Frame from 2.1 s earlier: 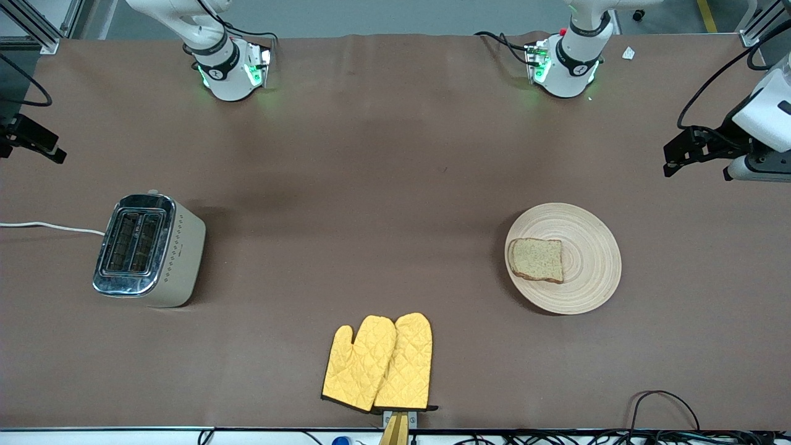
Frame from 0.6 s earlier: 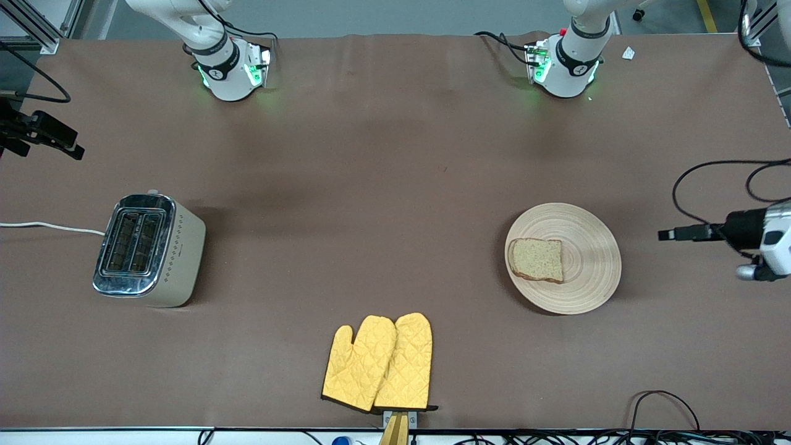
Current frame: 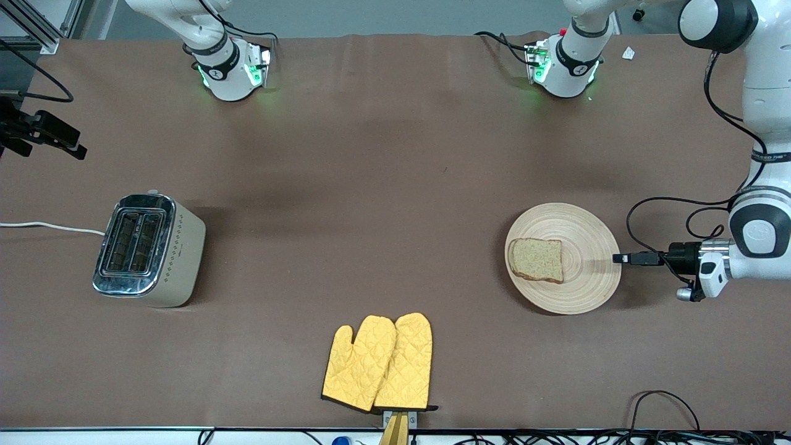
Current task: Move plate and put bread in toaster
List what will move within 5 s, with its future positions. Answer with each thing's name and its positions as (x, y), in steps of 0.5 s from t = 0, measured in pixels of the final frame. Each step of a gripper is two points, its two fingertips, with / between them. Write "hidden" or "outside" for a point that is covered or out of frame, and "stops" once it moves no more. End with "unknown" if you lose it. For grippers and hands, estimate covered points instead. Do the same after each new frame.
round wooden plate: (564, 258) (564, 258) (562, 258) (533, 257) (490, 256) (404, 274) (351, 261) (341, 255) stops
slice of bread: (536, 260) (536, 260) (536, 260) (506, 258) (461, 256) (377, 279) (325, 266) (315, 259) stops
robot's left gripper: (614, 259)/(626, 258) (601, 261)/(611, 261) (600, 261)/(601, 262) (591, 261)/(592, 262) (532, 264)/(533, 265) (451, 277)/(452, 278) (392, 261)/(394, 262) (379, 254)/(381, 255) (377, 255)/(386, 259) (415, 279)/(433, 286) (503, 288)/(527, 296)
robot's right gripper: (32, 153)/(83, 155) (32, 153)/(82, 155) (32, 153)/(82, 155) (29, 152)/(80, 155) (29, 153)/(80, 156) (41, 173)/(89, 175) (107, 205)/(150, 207) (190, 234)/(229, 238) (232, 248)/(267, 254) (269, 251)/(302, 255) (272, 252)/(299, 256)

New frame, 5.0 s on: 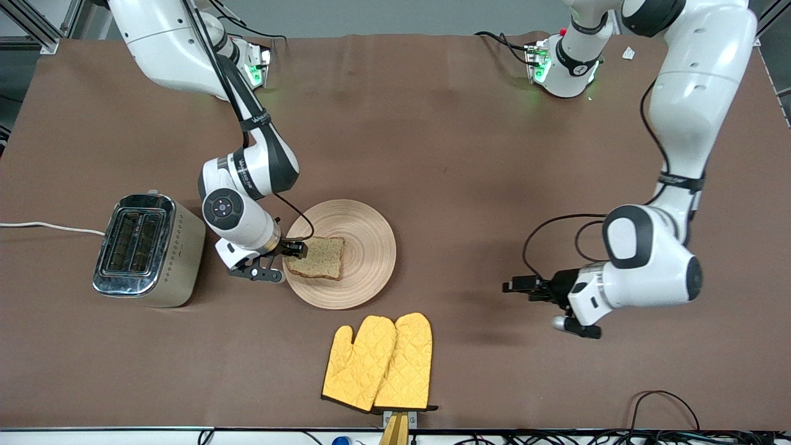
slice of bread: (314, 257) (314, 257) (314, 257) (314, 257) (315, 257) (317, 258) (317, 258) (282, 251) (241, 241) (199, 232) hidden
robot's left gripper: (504, 288)/(528, 296) (574, 269)/(611, 280) (626, 232)/(671, 242) (643, 213)/(693, 222) (654, 203)/(706, 212) (655, 180)/(708, 187) (659, 176)/(712, 183) (662, 177)/(715, 184) (688, 182)/(741, 186) (665, 181)/(719, 187) (668, 181)/(721, 187)
robot's right gripper: (272, 252)/(299, 256) (277, 253)/(295, 255) (279, 253)/(293, 254) (281, 252)/(294, 254) (283, 253)/(295, 255) (291, 253)/(292, 253) (291, 253)/(292, 254) (286, 248)/(287, 248) (234, 231)/(236, 231) (165, 219)/(166, 220) (114, 209)/(116, 210)

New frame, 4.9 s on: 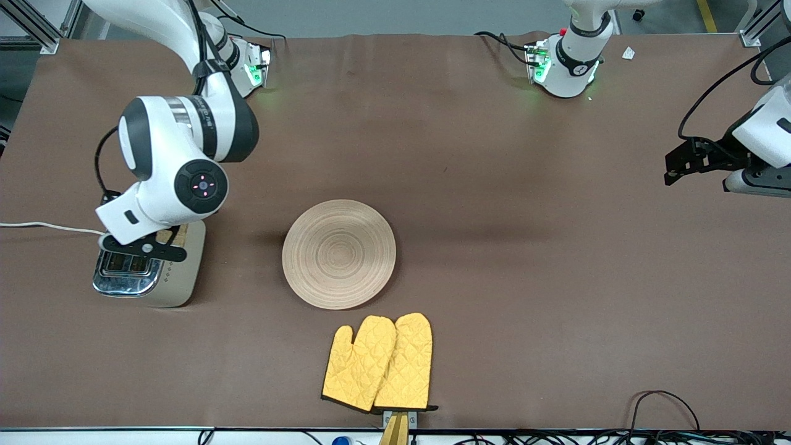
slice of bread: hidden hidden (104, 215) (112, 218) (125, 224) (131, 230) (136, 238) hidden hidden (137, 244) (137, 244)
robot's right gripper: (130, 211)/(132, 211) (82, 210)/(84, 210) (91, 217)/(93, 217) (102, 222)/(104, 223) (112, 227)/(113, 228) (115, 229)/(116, 229) (117, 230)/(130, 233) (114, 225)/(155, 236) (111, 205)/(159, 222) (87, 165)/(139, 186) (17, 164)/(72, 171)

